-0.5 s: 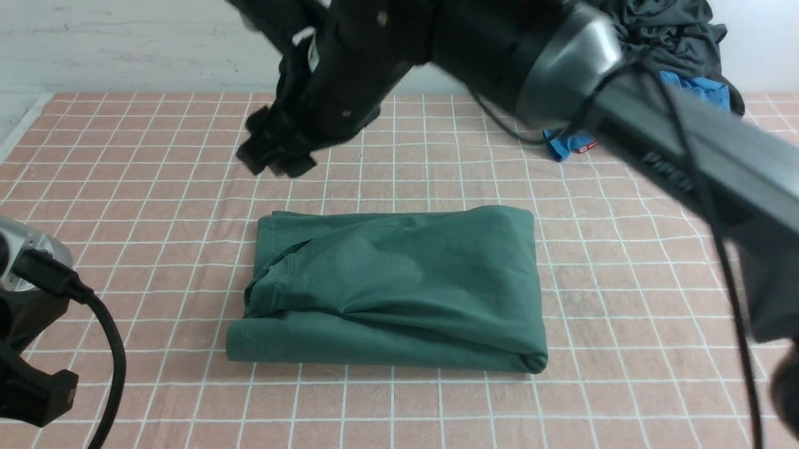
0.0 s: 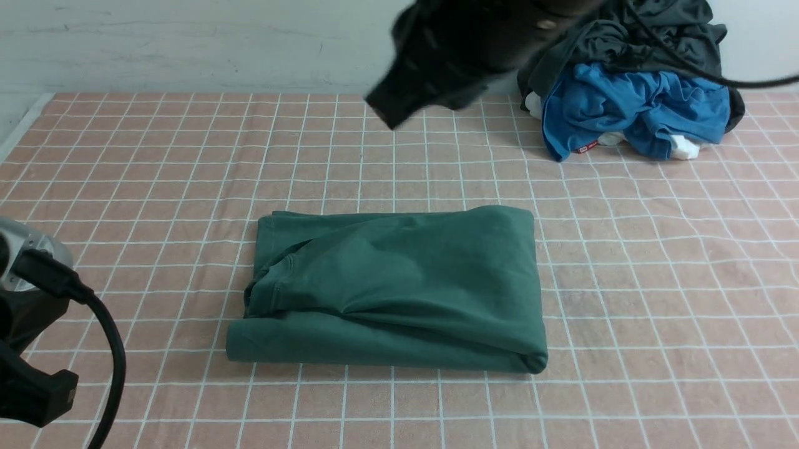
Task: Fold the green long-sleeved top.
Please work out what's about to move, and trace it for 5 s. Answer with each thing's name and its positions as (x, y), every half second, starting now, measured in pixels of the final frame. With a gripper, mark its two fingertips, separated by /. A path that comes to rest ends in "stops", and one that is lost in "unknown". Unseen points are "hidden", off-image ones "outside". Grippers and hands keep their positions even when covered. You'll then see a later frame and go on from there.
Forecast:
robot's left gripper: (60, 296)/(60, 296) (60, 296)/(60, 296) (60, 297)/(60, 297) (60, 297)/(60, 297) (60, 297)/(60, 297) (59, 297)/(59, 297) (59, 297)/(59, 297) (59, 302)/(59, 302) (52, 324)/(52, 324) (16, 419)/(16, 419) outside
robot's right gripper: (406, 88)/(415, 80) (630, 190)/(630, 190) (715, 202)/(715, 202) (769, 252)/(769, 252) outside outside outside stops

